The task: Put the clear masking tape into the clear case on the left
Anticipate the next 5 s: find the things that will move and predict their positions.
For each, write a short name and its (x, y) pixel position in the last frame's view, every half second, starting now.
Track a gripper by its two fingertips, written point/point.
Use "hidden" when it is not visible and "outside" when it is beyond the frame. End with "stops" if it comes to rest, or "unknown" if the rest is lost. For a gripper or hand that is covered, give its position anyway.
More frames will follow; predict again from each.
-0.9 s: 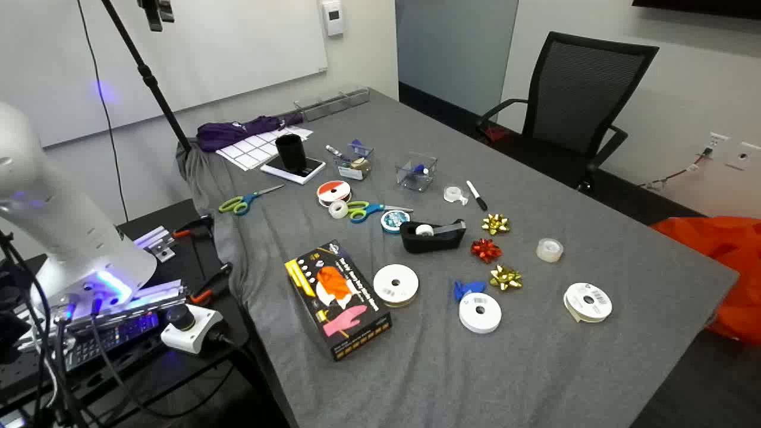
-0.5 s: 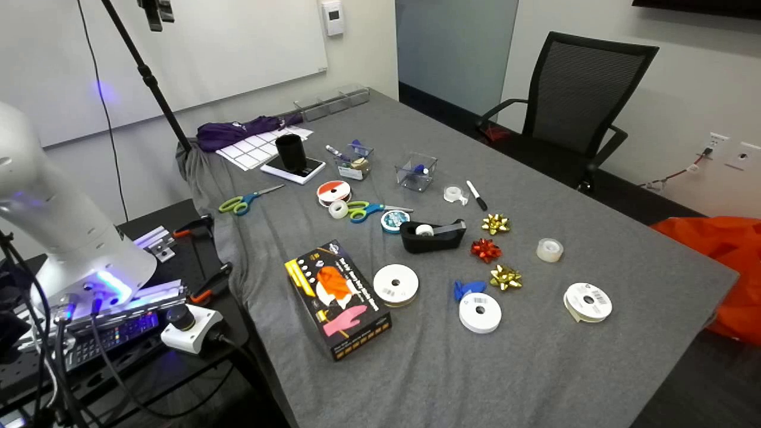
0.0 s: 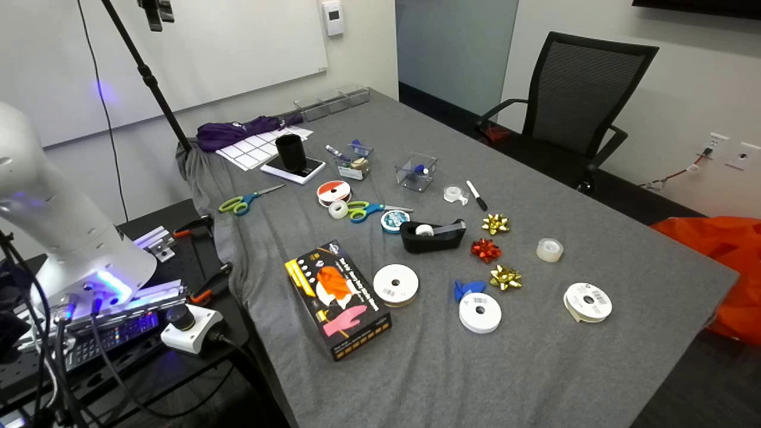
gripper: (171, 19)/(159, 28) (184, 28)/(180, 33) (240, 62)/(242, 62) (239, 59)/(241, 59) (271, 85)/(275, 75) (288, 147)/(298, 126) (303, 170)/(320, 146) (307, 194)/(328, 174) (311, 190)/(332, 169) (325, 194)/(348, 173) (328, 216)/(351, 196)

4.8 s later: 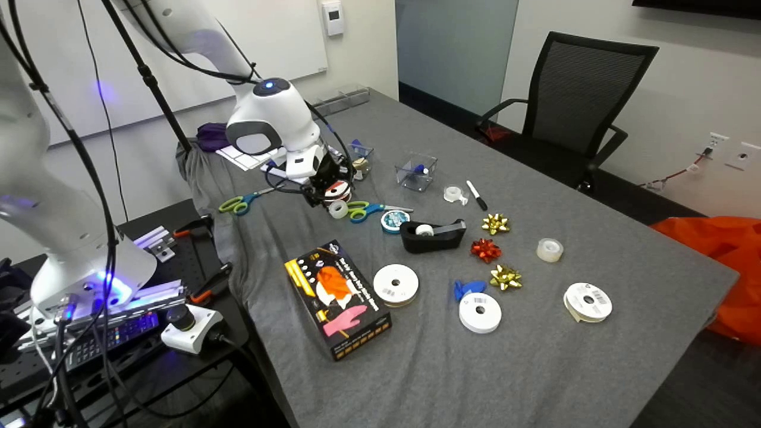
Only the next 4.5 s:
clear tape roll: (338, 209) (338, 209) (338, 209) (339, 207) (337, 201) (333, 193) (328, 184) (332, 165) (342, 140) (347, 126)
gripper: (328, 209)/(352, 189) (329, 214)/(352, 195) (330, 218)/(353, 199) (337, 217)/(351, 206) (336, 217)/(350, 206) (323, 206)/(338, 195) (318, 199)/(334, 188) (327, 168)/(343, 158) (336, 134)/(351, 125) (348, 149)/(363, 142)

